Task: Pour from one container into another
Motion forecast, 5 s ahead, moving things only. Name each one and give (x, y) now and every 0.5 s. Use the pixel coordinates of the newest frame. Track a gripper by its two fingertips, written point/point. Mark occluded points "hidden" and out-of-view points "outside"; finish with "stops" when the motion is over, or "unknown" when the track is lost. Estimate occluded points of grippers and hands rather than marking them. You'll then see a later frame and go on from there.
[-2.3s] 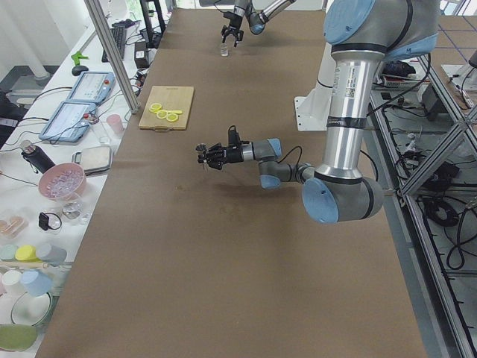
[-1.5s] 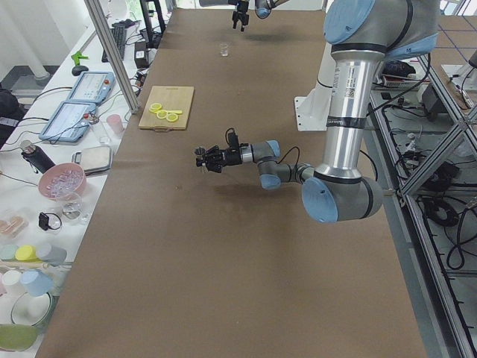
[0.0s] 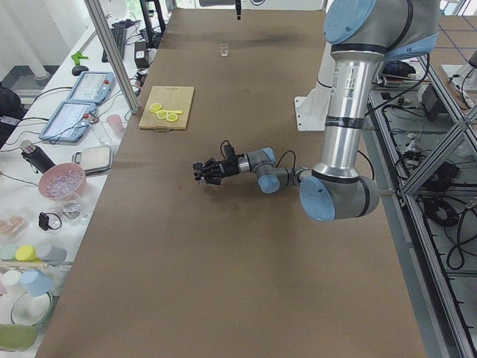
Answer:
robot's left gripper: (195, 179)/(195, 175) (196, 182)/(195, 175) (197, 183)/(195, 173) (198, 185)/(194, 169) (197, 180)/(193, 164) (198, 178)/(194, 162) (201, 179)/(197, 162) (204, 173)/(201, 157) (210, 165)/(209, 150) (215, 163)/(217, 150) (215, 155)/(221, 142)
robot's right gripper: (240, 21)/(240, 14) (242, 15)/(243, 10) (245, 12)/(246, 6) (244, 11)/(245, 5) (244, 10)/(245, 4) stops

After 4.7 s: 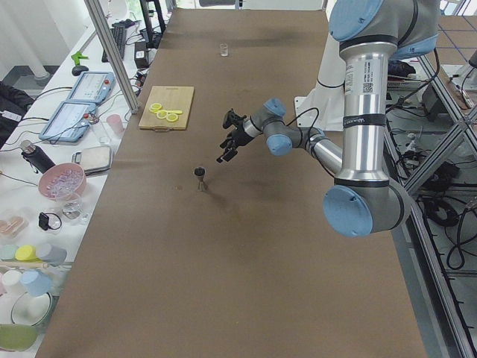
robot's left gripper: (218, 161)/(221, 148) (211, 152)/(218, 139) (194, 159)/(206, 145) (184, 186)/(200, 169) (182, 219)/(199, 198) (194, 239)/(207, 213) (209, 260)/(217, 232) (216, 275)/(222, 246) stops

